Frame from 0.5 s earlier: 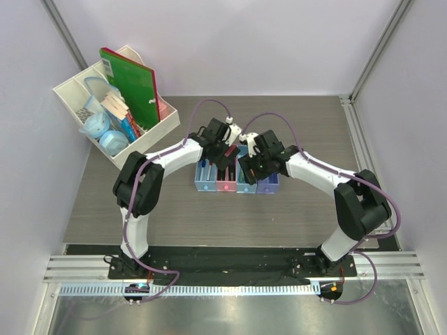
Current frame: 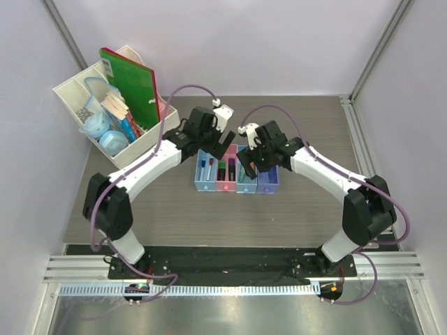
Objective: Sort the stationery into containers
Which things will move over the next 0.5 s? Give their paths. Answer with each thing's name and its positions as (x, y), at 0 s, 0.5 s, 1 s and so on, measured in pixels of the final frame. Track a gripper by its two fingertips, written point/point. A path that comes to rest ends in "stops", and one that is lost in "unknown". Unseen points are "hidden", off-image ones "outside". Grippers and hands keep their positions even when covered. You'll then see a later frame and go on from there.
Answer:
robot's left gripper: (204, 136)/(224, 150) (177, 139)/(200, 154)
robot's right gripper: (247, 174)/(263, 162) (270, 159)/(290, 143)

